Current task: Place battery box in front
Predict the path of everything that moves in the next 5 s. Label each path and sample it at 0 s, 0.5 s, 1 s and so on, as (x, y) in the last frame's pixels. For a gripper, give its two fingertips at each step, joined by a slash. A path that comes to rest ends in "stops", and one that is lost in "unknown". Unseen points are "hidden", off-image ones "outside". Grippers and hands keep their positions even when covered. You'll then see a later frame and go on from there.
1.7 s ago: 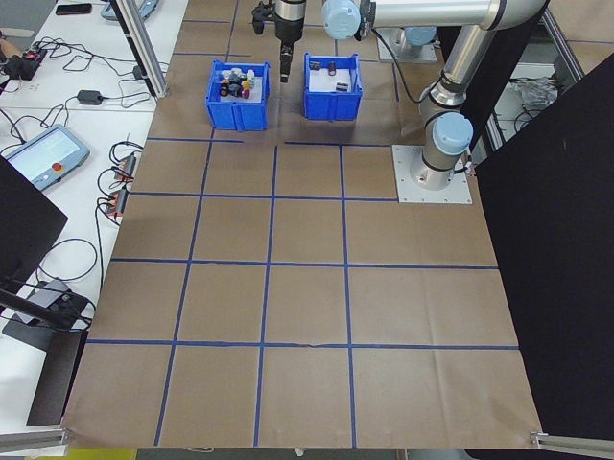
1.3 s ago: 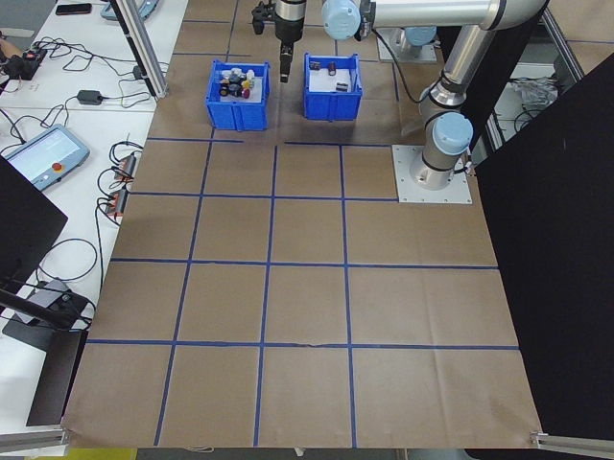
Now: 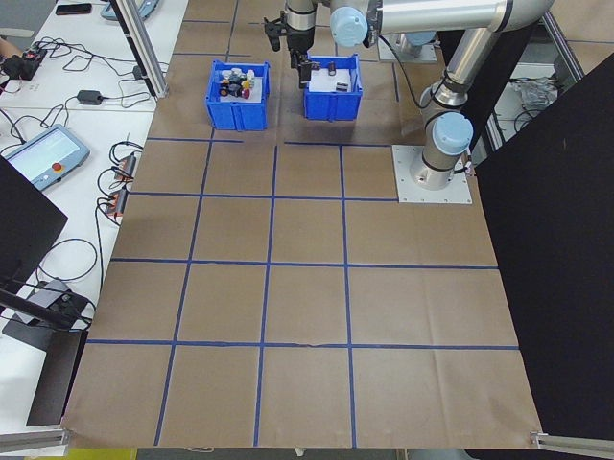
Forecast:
blue bin with colored buttons: (238, 95) (238, 95) (238, 95) (238, 95) (238, 95) (238, 95) (237, 94) (235, 89) (233, 85) (230, 55) (226, 24)
blue bin with batteries: (332, 86) (332, 86) (332, 86) (332, 86) (332, 86) (332, 86) (332, 86) (332, 86) (332, 86) (324, 87) (315, 88)
left gripper: outside outside outside outside (245, 70)/(272, 71) (249, 82)/(273, 83) (253, 90)/(273, 91) (255, 84)/(268, 85) (257, 77)/(262, 78) (252, 48)/(257, 49) (247, 17)/(251, 18)
right gripper: (302, 87)/(307, 79) (329, 86)/(339, 79) (340, 81)/(355, 75) (348, 75)/(368, 72) (356, 68)/(381, 68) (350, 71)/(374, 72) (345, 75)/(368, 76) (347, 78)/(364, 79) (349, 82)/(361, 82) (344, 82)/(353, 82) (338, 82)/(345, 82)

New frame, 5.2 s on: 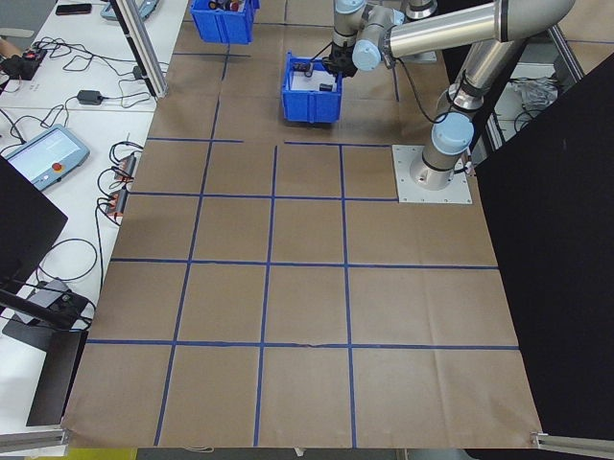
blue bin with colored buttons: (224, 12) (245, 8) (265, 4) (278, 3) (286, 2) (296, 2) (307, 2) (314, 13) (320, 29) (323, 44) (323, 56)
blue bin with batteries: (312, 88) (284, 89) (256, 91) (243, 86) (236, 79) (233, 76) (236, 79) stops
left gripper: (245, 5)/(249, 6) outside outside outside outside outside outside outside outside outside (344, 49)/(349, 49)
right gripper: (336, 82)/(342, 82) (309, 85)/(315, 85) (282, 87)/(287, 87) (268, 82)/(273, 82) (259, 74)/(264, 74) (254, 68)/(261, 68) (252, 66)/(265, 66) (267, 65)/(272, 63) (291, 65)/(280, 59) (310, 69)/(293, 60) (321, 79)/(317, 69)

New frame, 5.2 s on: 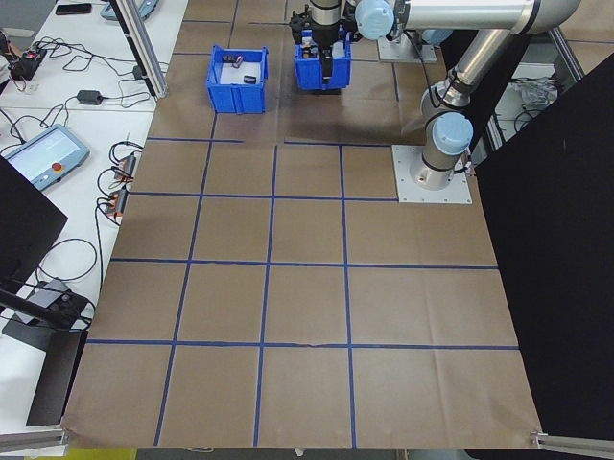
blue bin with colored buttons: (322, 60) (324, 65) (325, 70) (326, 75) (328, 76) stops
left gripper: (344, 49)/(349, 49) (344, 54)/(352, 54) (344, 59)/(354, 59) (343, 63)/(356, 63) outside outside outside outside outside outside outside
right gripper: (325, 83)/(326, 73) (322, 84)/(323, 73) (319, 84)/(320, 73) (316, 84)/(317, 74) (315, 83)/(316, 73) (314, 82)/(315, 72) (312, 82)/(314, 72) (311, 83)/(313, 74) stops

